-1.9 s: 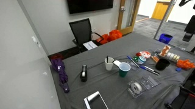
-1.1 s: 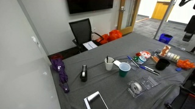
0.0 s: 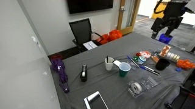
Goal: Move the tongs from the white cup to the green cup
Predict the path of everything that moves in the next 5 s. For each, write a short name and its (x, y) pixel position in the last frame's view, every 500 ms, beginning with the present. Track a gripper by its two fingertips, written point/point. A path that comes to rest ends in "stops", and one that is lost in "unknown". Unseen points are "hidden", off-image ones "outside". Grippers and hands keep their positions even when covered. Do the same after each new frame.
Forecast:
gripper: (165, 37)/(153, 38) (148, 36)/(136, 36) (135, 37)/(124, 34) (133, 37)/(122, 33) (128, 40)/(117, 35) (123, 49)/(113, 45) (121, 55)/(112, 51) (121, 57)/(111, 53) (121, 59)/(112, 55) (121, 62)/(111, 59) (118, 63)/(111, 61)

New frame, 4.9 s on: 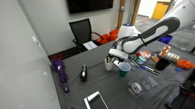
black tongs: (109, 63) (109, 63) (109, 62) (109, 61) (109, 60) (110, 57) (114, 54) (124, 54) (132, 55) (125, 60) (120, 64)
gripper: (118, 63)/(111, 61) (115, 63)/(112, 62) (113, 61)/(112, 61) (112, 61)/(112, 60) (113, 60)/(112, 60) (113, 58)/(112, 57) (117, 53)/(116, 52) (134, 51)/(133, 51) (137, 52)/(136, 52) (129, 59)/(128, 58) (123, 63)/(122, 63)

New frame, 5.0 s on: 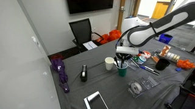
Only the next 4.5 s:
black tongs: (120, 64) (120, 64) (123, 63) (127, 63) (128, 64) (128, 65) (125, 69) (118, 73) stops
green plastic cup: (122, 69) (119, 68) (124, 67) (128, 67) (130, 67) (131, 67) (128, 69) (123, 71) stops
gripper: (123, 63)/(122, 63) (123, 63)/(122, 63) (129, 60)/(129, 60) (130, 60)/(129, 60) (131, 61)/(130, 61) (132, 62)/(131, 62) (136, 62)/(131, 63) (139, 60)/(128, 62) (138, 60)/(128, 61) (131, 59)/(121, 58)

